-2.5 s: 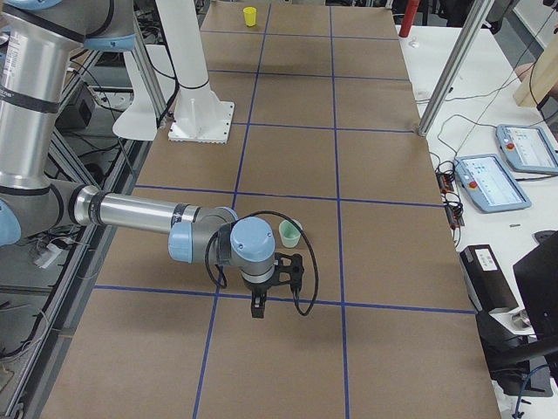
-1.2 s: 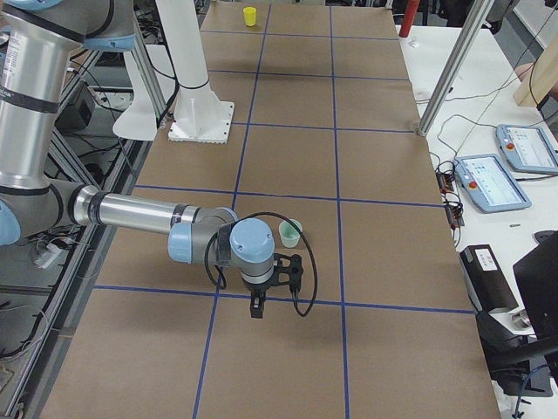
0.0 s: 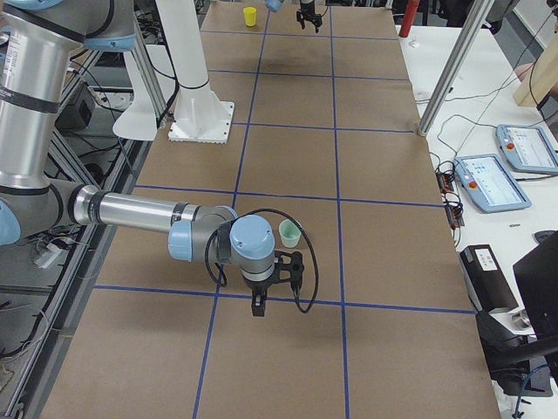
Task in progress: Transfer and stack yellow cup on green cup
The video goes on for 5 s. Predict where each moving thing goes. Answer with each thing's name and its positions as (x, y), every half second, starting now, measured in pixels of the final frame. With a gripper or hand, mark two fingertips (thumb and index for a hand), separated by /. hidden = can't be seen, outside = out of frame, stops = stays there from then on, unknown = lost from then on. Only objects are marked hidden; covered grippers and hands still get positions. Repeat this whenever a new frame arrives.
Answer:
robot's left gripper: (302, 24)/(314, 27) (288, 19)/(301, 23) (275, 12)/(289, 15) (259, 13)/(273, 14) (249, 17)/(263, 15) (247, 18)/(260, 16) (245, 18)/(258, 14) (242, 17)/(255, 14) (240, 18)/(252, 14) (238, 18)/(249, 14) (236, 11)/(245, 8)
robot's right gripper: (264, 276)/(262, 308) (265, 273)/(263, 305) (263, 272)/(262, 303) (264, 268)/(264, 300) (264, 266)/(265, 298) (265, 265)/(265, 296) (265, 265)/(266, 296) (265, 264)/(266, 295) (265, 261)/(267, 293) (265, 258)/(267, 289) (264, 257)/(265, 288)

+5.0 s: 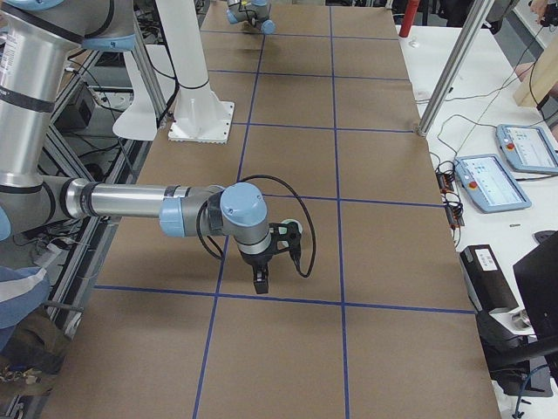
yellow cup: hidden hidden hidden hidden (333, 38) (330, 54) (325, 81) hidden hidden hidden (309, 101)
hand on the left: outside outside (41, 232)/(35, 235) (57, 186)/(50, 192) (72, 141)/(64, 149) (89, 130)/(83, 139) (108, 144)/(106, 152) (113, 141)/(108, 149) (114, 128)/(108, 137) (120, 114)/(115, 123) (127, 101)/(122, 110)
hand on the right: outside outside (76, 161)/(83, 163) (95, 136)/(102, 138) (114, 110)/(120, 113) (129, 105)/(135, 109) (140, 116)/(147, 120) outside outside outside (139, 88)/(144, 92)
robot's left gripper: (236, 11)/(245, 9) (237, 0)/outside outside (289, 9)/(298, 13) (320, 30)/(328, 36) (330, 56)/(331, 65) (328, 91)/(322, 98) (330, 95)/(320, 102) (328, 97)/(317, 106) (323, 99)/(312, 106) (316, 102)/(305, 109)
robot's right gripper: (264, 257)/(265, 288) (260, 257)/(261, 288) (264, 254)/(267, 285) (273, 249)/(279, 279) (281, 242)/(289, 271) (292, 234)/(301, 263) (315, 197)/(327, 222) (323, 128)/(333, 149) (313, 91)/(322, 111) (314, 89)/(320, 105) (319, 88)/(322, 103)

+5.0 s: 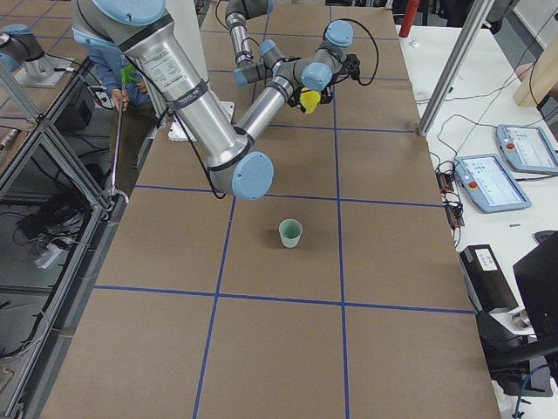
yellow cup: (310, 101) (309, 100) (308, 99) (307, 98) (307, 97) (308, 97) (309, 96) (311, 95) (322, 115) (313, 152) (297, 195)
hand on the left: (126, 101)/(122, 110) (130, 104)/(125, 113) (133, 106)/(128, 115) (136, 108)/(131, 116) (136, 107)/(129, 114) (135, 106)/(128, 112) (136, 106)/(129, 112) (137, 106)/(130, 113) outside outside outside
hand on the right: (139, 88)/(144, 93) (138, 87)/(142, 91) (137, 86)/(140, 90) (136, 85)/(139, 90) (136, 88)/(139, 92) (135, 90)/(139, 94) outside outside (164, 88)/(169, 94) stops
robot's left gripper: (317, 102)/(305, 109) (314, 100)/(302, 107) (314, 99)/(302, 106) (315, 98)/(303, 105) (316, 96)/(305, 104) (316, 96)/(305, 104) (316, 97)/(303, 104) (314, 94)/(298, 104) (315, 91)/(299, 101) (330, 86)/(318, 97) (336, 88)/(328, 98)
robot's right gripper: (319, 88)/(322, 103) (320, 89)/(323, 103) (317, 86)/(320, 100) (313, 89)/(316, 103) (310, 90)/(312, 104) (308, 94)/(310, 104) (309, 96)/(310, 102) (313, 99)/(314, 100) (326, 116)/(326, 117) (316, 163)/(316, 164) (294, 209)/(294, 210)

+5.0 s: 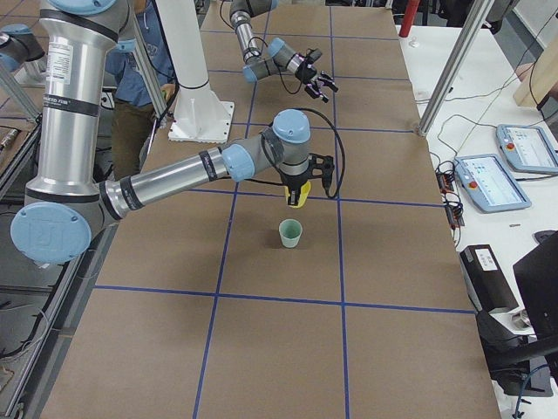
yellow cup: (297, 194) (297, 208) (296, 222) (295, 224) (293, 227) stops
hand on the right: (163, 92)/(168, 99) (163, 92)/(168, 99) (163, 92)/(168, 99) (163, 92)/(168, 99) (163, 92)/(168, 99) (160, 95)/(164, 102) (154, 100)/(157, 107) (148, 106)/(150, 112) stops
robot's left gripper: (336, 88)/(327, 98) (336, 88)/(327, 98) (335, 89)/(327, 98) (335, 89)/(327, 98) (335, 88)/(327, 97) (335, 88)/(327, 97) (337, 87)/(330, 95) (357, 70)/(353, 80) (363, 38)/(360, 51) (348, 5)/(346, 14) outside
robot's right gripper: (294, 207)/(294, 208) (297, 227)/(297, 228) (295, 227)/(295, 228) (293, 226)/(293, 227) (293, 227)/(293, 228) (293, 231)/(293, 232) (294, 221)/(294, 236) (308, 208)/(309, 234) (336, 207)/(337, 233) (357, 228)/(359, 256) (362, 245)/(361, 274)

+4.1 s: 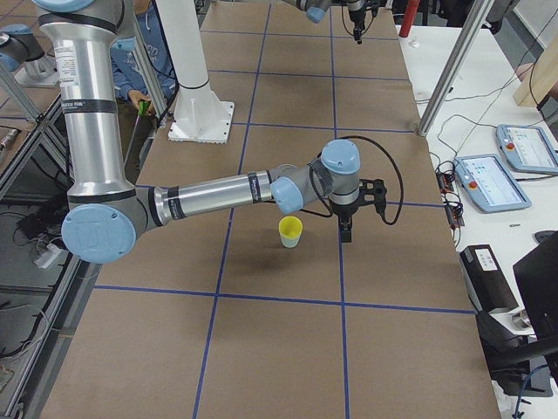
hand on the left: (148, 100)/(143, 111) (149, 101)/(143, 111) (149, 101)/(143, 112) (145, 104)/(139, 114) (136, 110)/(130, 118) (127, 115)/(121, 123) (123, 118)/(117, 125) stops
robot's left gripper: (361, 28)/(358, 41) outside/(339, 4) outside outside outside outside outside outside outside outside outside
robot's right gripper: (344, 211)/(345, 238) (361, 234)/(362, 262) (362, 248)/(360, 278) (360, 262)/(358, 293) (343, 257)/(339, 288) (323, 253)/(320, 283) (318, 245)/(315, 275) (321, 232)/(321, 261) (321, 233)/(320, 262) (319, 234)/(317, 264) (315, 237)/(313, 267)

